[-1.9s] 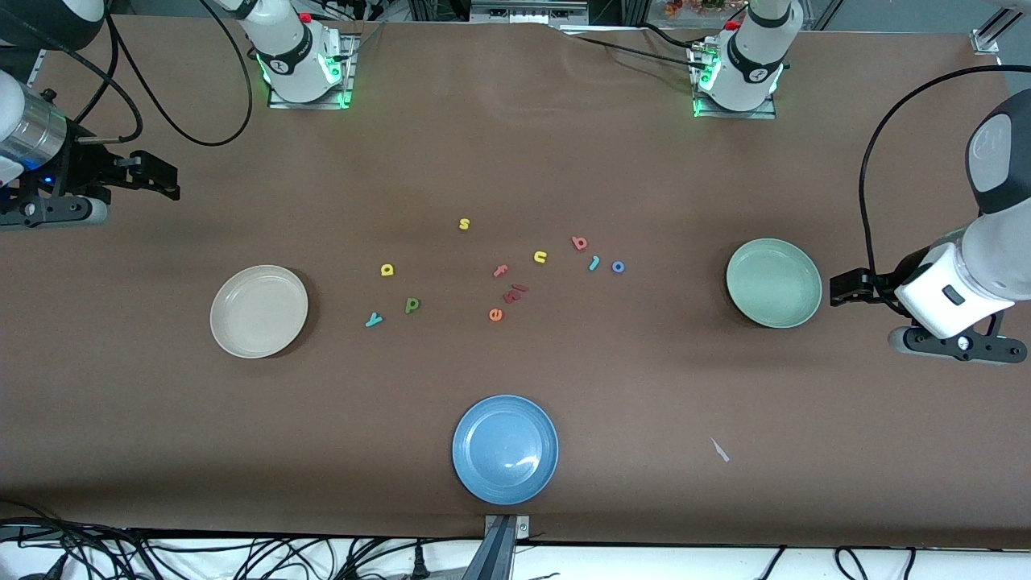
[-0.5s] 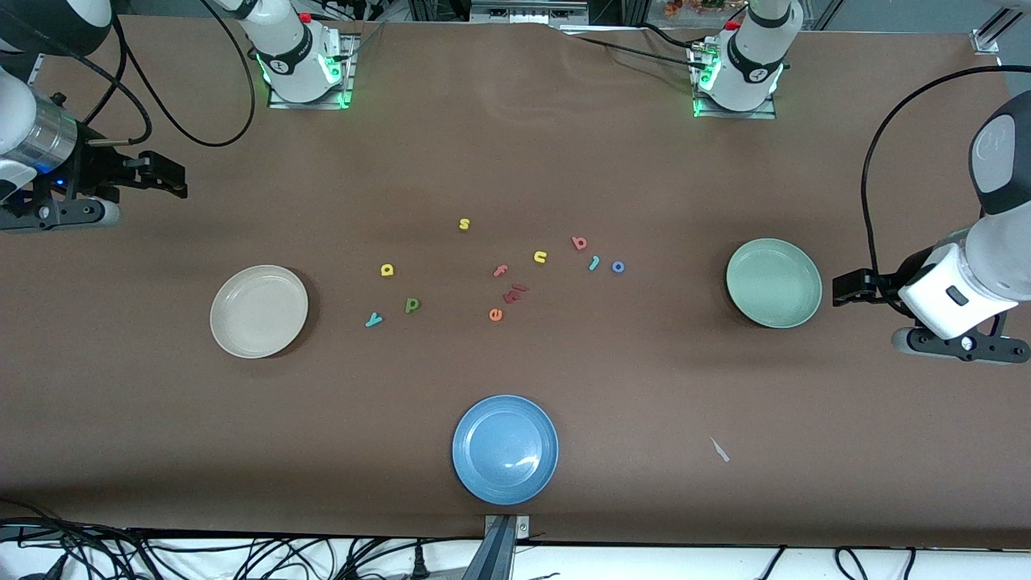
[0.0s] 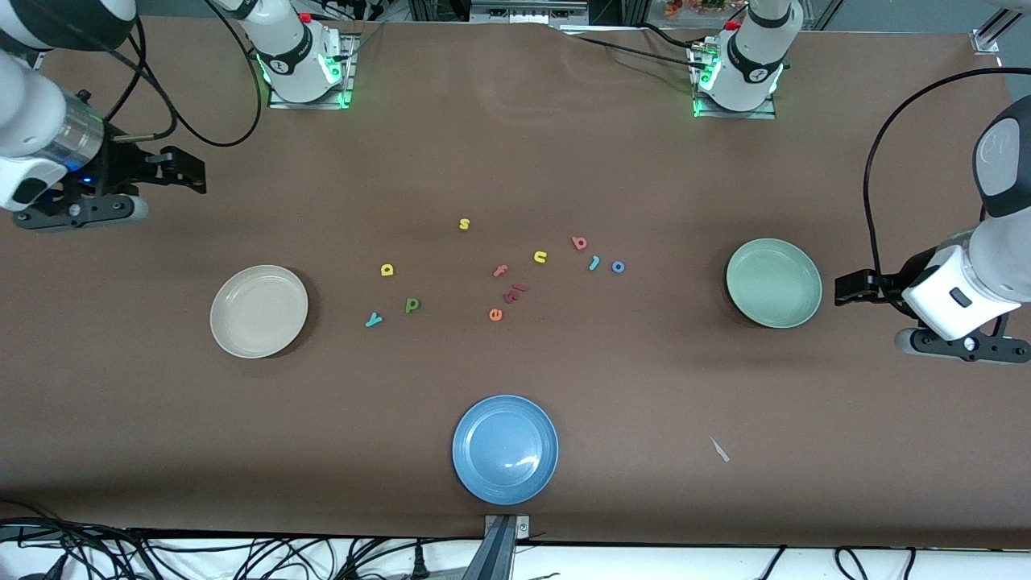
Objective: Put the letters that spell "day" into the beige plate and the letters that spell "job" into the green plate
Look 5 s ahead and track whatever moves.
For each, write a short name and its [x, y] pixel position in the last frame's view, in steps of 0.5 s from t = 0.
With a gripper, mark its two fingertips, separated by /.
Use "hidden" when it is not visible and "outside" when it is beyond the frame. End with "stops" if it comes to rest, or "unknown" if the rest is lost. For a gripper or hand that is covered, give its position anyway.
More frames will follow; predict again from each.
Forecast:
robot's left gripper: [838, 298]/[900, 305] [809, 291]/[866, 299] [717, 275]/[767, 279] [634, 289]/[678, 285] [608, 288]/[644, 276] [609, 283]/[630, 274] [610, 272]/[632, 264] [603, 265]/[622, 257] [608, 261]/[617, 258] [609, 261]/[616, 258] [608, 270]/[622, 264]
robot's right gripper: [141, 196]/[203, 188] [190, 196]/[249, 185] [254, 214]/[309, 205] [307, 247]/[357, 238] [339, 272]/[382, 263] [361, 273]/[402, 268] [363, 274]/[404, 271] [368, 275]/[402, 273] stops

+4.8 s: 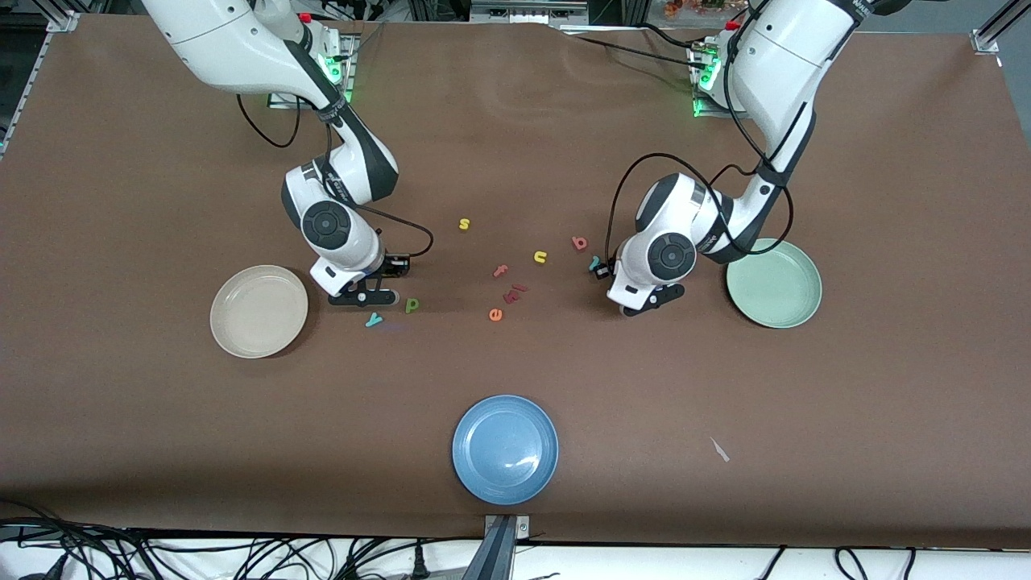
robot's left gripper: [607, 266]/[623, 259] [610, 270]/[619, 266] [609, 270]/[620, 265] [609, 271]/[620, 266] [634, 272]/[645, 269] [773, 247]/[785, 246] [748, 266]/[768, 266] [688, 272]/[731, 269] [589, 267]/[629, 263] [580, 256]/[604, 254] [586, 264]/[606, 262]
robot's right gripper: [374, 274]/[396, 274] [376, 274]/[395, 274] [380, 274]/[393, 274] [379, 275]/[391, 275] [367, 284]/[379, 284] [327, 299]/[341, 298] [287, 309]/[300, 306] [248, 320]/[261, 316] [257, 321]/[297, 312] [305, 310]/[348, 313] [347, 310]/[385, 326]

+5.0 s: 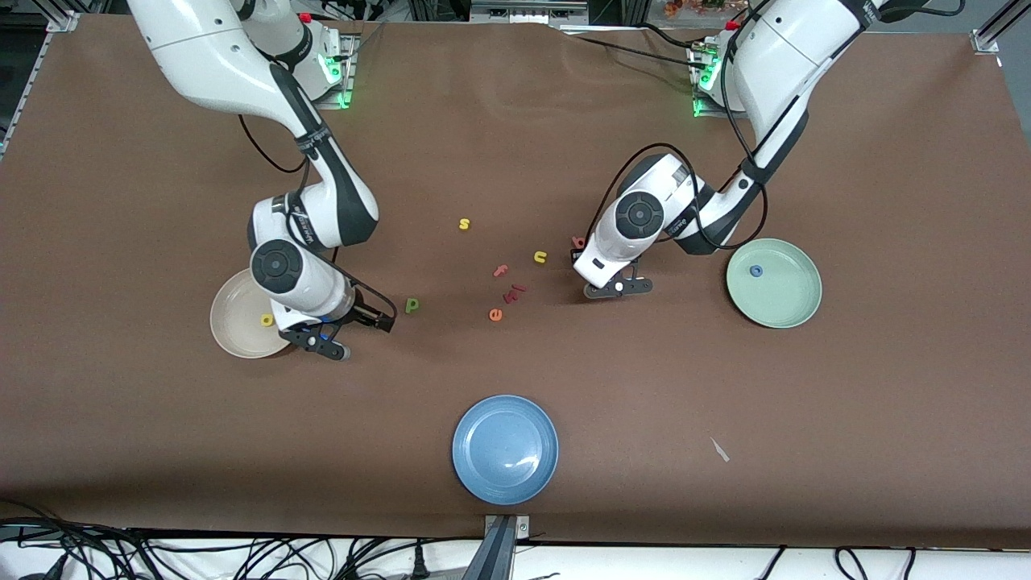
robot's left gripper: [586, 264]/[606, 262] [589, 264]/[601, 263] [594, 266]/[598, 266] [672, 276]/[676, 276] [813, 275]/[818, 275] [805, 286]/[809, 286] [764, 299]/[793, 296] [641, 274]/[682, 264] [586, 264]/[621, 243] [567, 254]/[599, 230] [564, 254]/[593, 232]
robot's right gripper: [345, 310]/[383, 325] [355, 311]/[391, 329] [358, 309]/[391, 327] [365, 312]/[386, 324] [368, 316]/[381, 323] [370, 318]/[380, 323] [369, 318]/[379, 323] [327, 309]/[339, 311] [279, 301]/[291, 300] [255, 301]/[289, 296] [312, 294]/[355, 297]

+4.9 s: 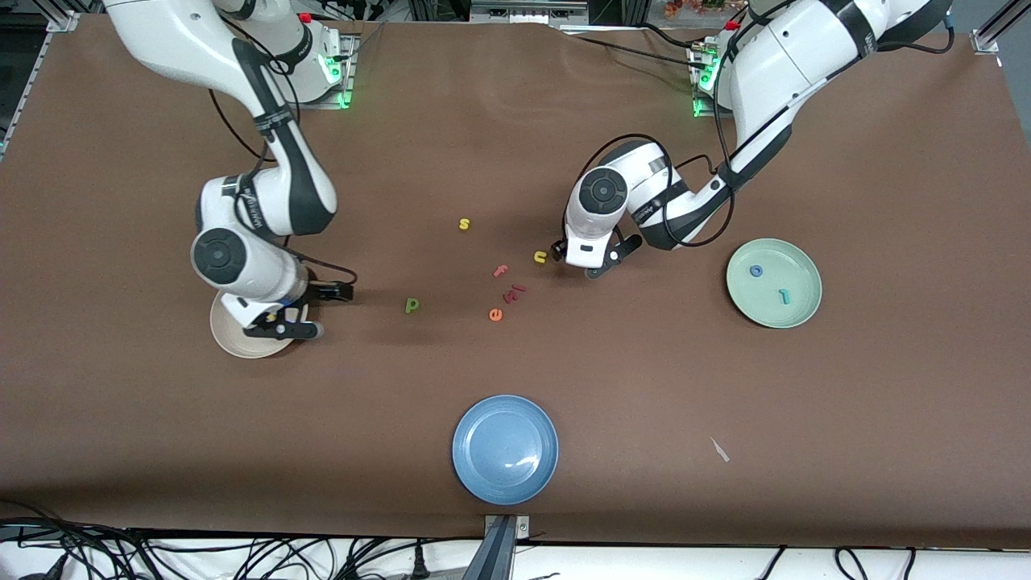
green letter d: [412, 304] [412, 304] [412, 304] hidden hidden hidden hidden hidden hidden hidden [271, 305]
robot's left gripper: [562, 252]/[592, 230] [564, 257]/[588, 239] [565, 256]/[583, 242] [567, 255]/[580, 245] [568, 254]/[578, 246] [574, 257]/[584, 250] [644, 296]/[655, 288] [770, 302]/[783, 298] [781, 300]/[805, 293] [846, 318]/[901, 310] [891, 313]/[954, 309]
robot's right gripper: [297, 297]/[341, 298] [348, 297]/[390, 304] [385, 301]/[425, 307] [389, 307]/[425, 312] [398, 306]/[425, 309] [403, 307]/[421, 309] [406, 307]/[418, 309] [405, 308]/[417, 310] [349, 307]/[362, 307] [280, 295]/[293, 292] [246, 302]/[272, 296]

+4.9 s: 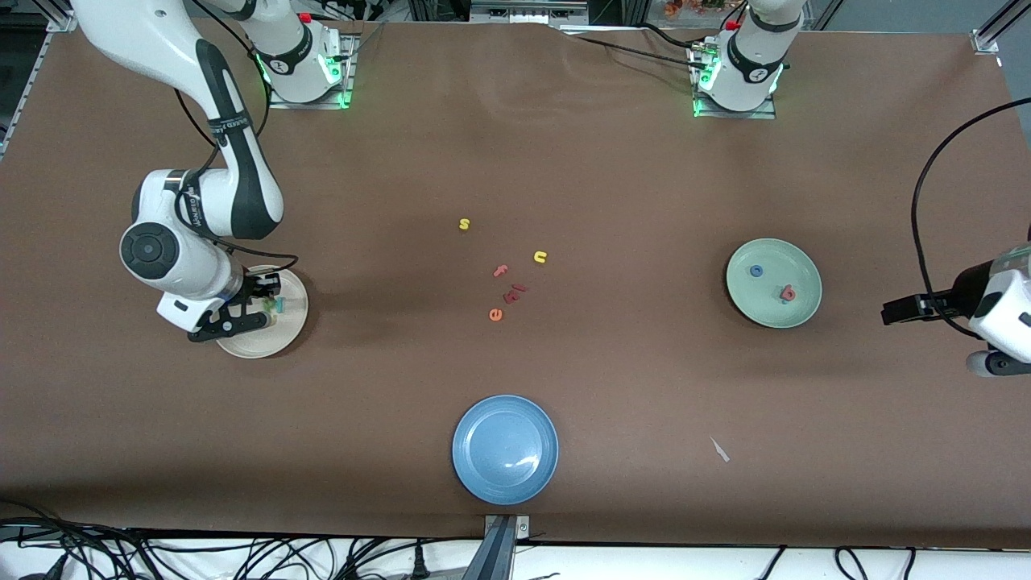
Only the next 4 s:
robot's left gripper: [886, 316]/[946, 310] [884, 316]/[944, 315] [886, 306]/[944, 306] [875, 294]/[934, 301] [880, 299]/[943, 308] [906, 296]/[983, 306] [881, 296]/[951, 303] [865, 300]/[929, 307] [857, 301]/[921, 308]
robot's right gripper: [251, 301]/[269, 296] [243, 302]/[290, 293] [278, 286]/[326, 281] [278, 267]/[330, 262] [242, 224]/[299, 217] [163, 174]/[226, 171] [119, 180]/[182, 178] [115, 186]/[178, 184] [113, 188]/[176, 187]

